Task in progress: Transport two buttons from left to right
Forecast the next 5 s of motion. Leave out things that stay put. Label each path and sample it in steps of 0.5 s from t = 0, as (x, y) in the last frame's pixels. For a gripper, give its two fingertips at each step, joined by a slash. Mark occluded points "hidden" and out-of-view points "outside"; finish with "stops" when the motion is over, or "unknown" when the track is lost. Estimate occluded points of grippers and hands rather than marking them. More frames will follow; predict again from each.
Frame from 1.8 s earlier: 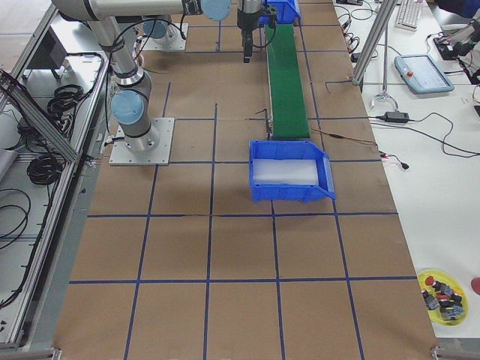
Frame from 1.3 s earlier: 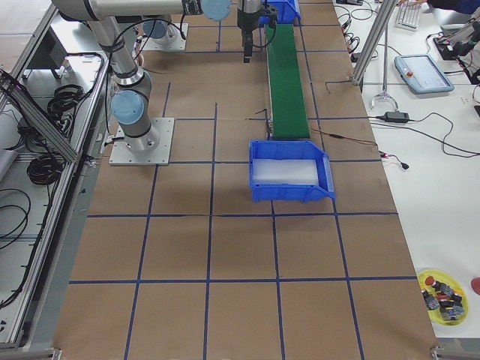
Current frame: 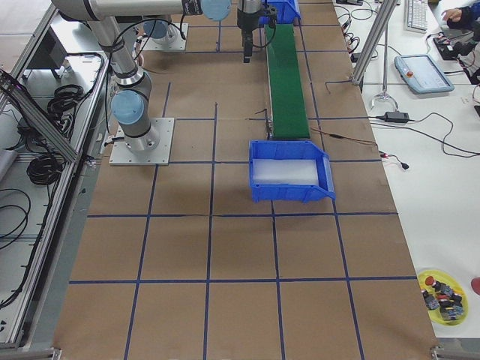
robot's left gripper: outside outside outside outside outside outside/(258, 1) (257, 1)/(257, 9) (257, 4)/(257, 11) (257, 6)/(257, 9) outside outside

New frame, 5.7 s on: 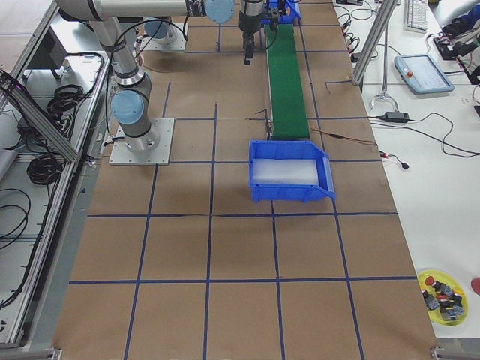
yellow-capped push button: (282, 12) (282, 21) (283, 31) (283, 40) (283, 43) (283, 46) (283, 49) (284, 52) (284, 55) (284, 57) (285, 60)
robot's left gripper: (279, 11)/(279, 15) (279, 31)/(279, 35) (280, 32)/(281, 38) (281, 16)/(283, 26) outside/(279, 3) outside outside outside outside/(272, 4) (273, 1)/(273, 9) (274, 4)/(274, 11)

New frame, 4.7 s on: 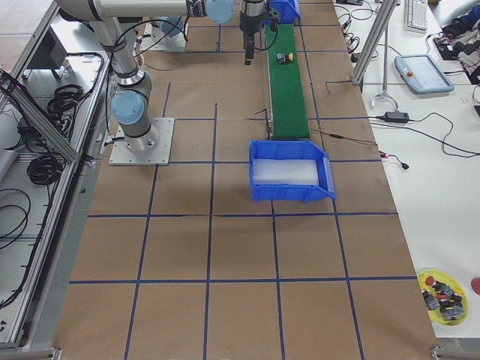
yellow-capped push button: (284, 58) (285, 61) (285, 64) (286, 68) (286, 71) (287, 74) (287, 77) (288, 80) (288, 83) (289, 86) (289, 89)
red-capped push button: hidden hidden hidden hidden hidden (282, 3) (282, 12) (281, 22) (281, 31) hidden hidden
robot's left gripper: (273, 3)/(273, 10) (274, 6)/(274, 11) outside/(277, 3) outside outside (280, 3)/(281, 7) (280, 17)/(281, 21) (280, 25)/(280, 29) (280, 26)/(281, 33) (279, 14)/(282, 23) outside/(268, 4)
robot's right gripper: (246, 49)/(248, 64) (246, 50)/(247, 65) (246, 50)/(247, 65) (246, 50)/(247, 65) (246, 50)/(247, 65) (246, 50)/(247, 65) (246, 50)/(247, 65) (246, 51)/(247, 66) (255, 53)/(257, 68) (276, 60)/(279, 75) (289, 69)/(291, 83)

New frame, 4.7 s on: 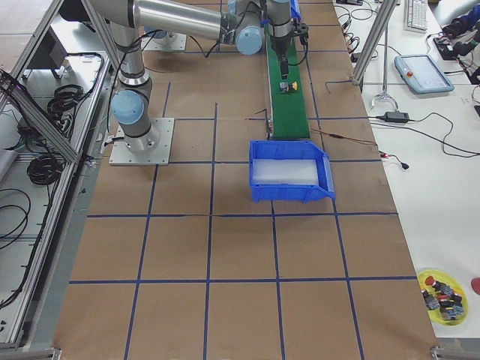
yellow-capped push button: (289, 87) (289, 90) (289, 93) (290, 97) (291, 102) (298, 116) (305, 130) (296, 145) (284, 160) (275, 170) (272, 172)
robot's left gripper: (275, 6)/(278, 15) outside outside outside outside stops
robot's right gripper: (282, 63)/(285, 78) (290, 73)/(293, 88) (288, 77)/(290, 93) (288, 88)/(290, 103) (290, 97)/(291, 108) (299, 102)/(300, 108) (308, 123)/(310, 131) (294, 157)/(296, 165) (285, 164)/(286, 173) (276, 169)/(277, 178) (271, 169)/(272, 180)

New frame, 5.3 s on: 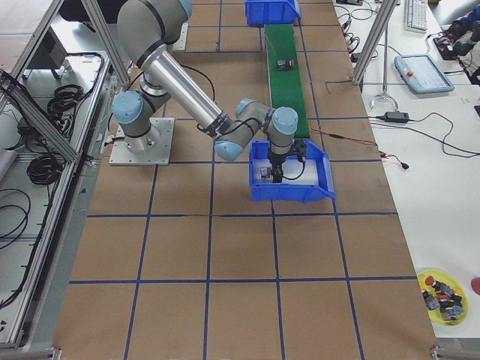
red-capped push button: (285, 65) (286, 68) (286, 71) (287, 75) (287, 77) (287, 81) (288, 84) (289, 88) (289, 91) (290, 94) (290, 98)
robot's right gripper: (273, 164)/(276, 182) (281, 150)/(283, 170) (294, 107)/(294, 126) (286, 56)/(287, 71) (285, 56)/(286, 67) (293, 64)/(295, 76) (292, 68)/(294, 81) (293, 65)/(295, 79) (293, 64)/(295, 78) (292, 68)/(294, 82) (291, 83)/(293, 97)

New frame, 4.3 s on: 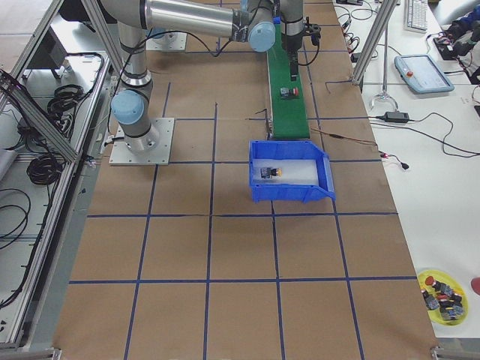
red-capped push button: (289, 93) (290, 96) (290, 99) (290, 102) (291, 105) (296, 106) (302, 125) (306, 154) (306, 167) (304, 170) (301, 174)
robot's right gripper: (292, 66)/(294, 80) (291, 75)/(293, 89) (291, 89)/(293, 103) (289, 93)/(291, 107) (288, 99)/(289, 112) (295, 103)/(296, 110) (304, 115)/(306, 124) (306, 155)/(308, 164) (304, 163)/(306, 172) (299, 167)/(300, 177) (301, 168)/(303, 181)

